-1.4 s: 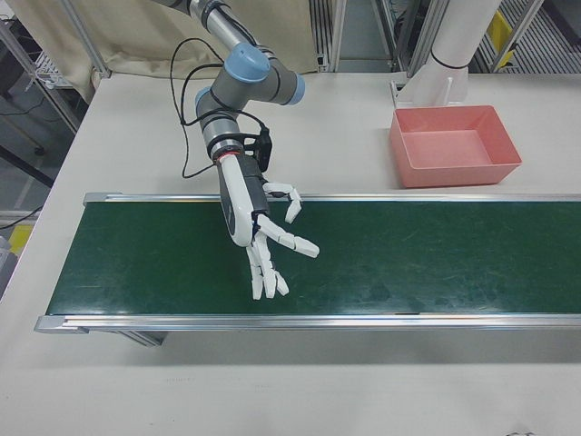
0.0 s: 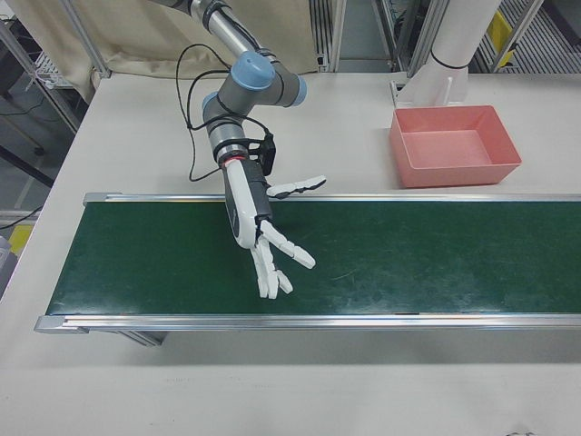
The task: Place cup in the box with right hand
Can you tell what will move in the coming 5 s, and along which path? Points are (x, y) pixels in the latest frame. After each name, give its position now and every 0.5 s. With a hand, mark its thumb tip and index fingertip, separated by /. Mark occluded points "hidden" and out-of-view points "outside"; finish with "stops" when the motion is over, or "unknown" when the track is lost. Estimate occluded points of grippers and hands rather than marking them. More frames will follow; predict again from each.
blue plastic cup: hidden hidden hidden hidden hidden hidden hidden (558, 234) (539, 234) (500, 234) (461, 234)
white five-fingered robot hand: (324, 179)/(313, 265) (360, 187)/(351, 269) (395, 194)/(388, 273) (422, 200)/(417, 276) (423, 201)/(416, 276) (423, 202)/(415, 277) (423, 202)/(415, 277) (425, 201)/(417, 277) (426, 201)/(418, 276) stops

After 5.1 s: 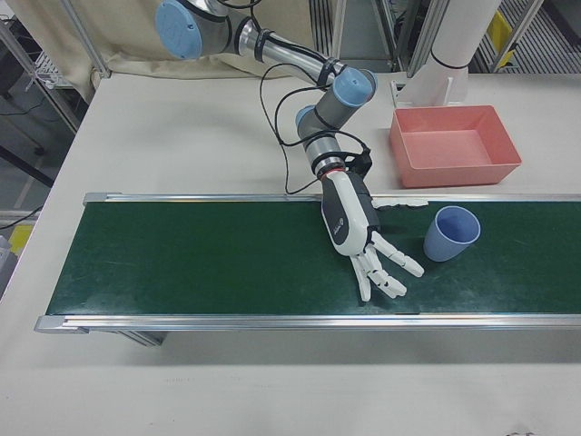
blue plastic cup: (451, 233) (419, 230) (386, 227) (393, 196) (456, 119) (501, 68) (487, 94) (469, 114) (449, 132) (429, 150) hidden
white five-fingered robot hand: (427, 203)/(421, 273) (420, 207)/(415, 267) (414, 212)/(409, 261) (422, 174)/(419, 228) (472, 94)/(491, 143) (509, 42)/(540, 86) (502, 70)/(520, 109) (498, 75)/(522, 115) (494, 73)/(530, 117) (491, 71)/(539, 118) (483, 82)/(526, 135)

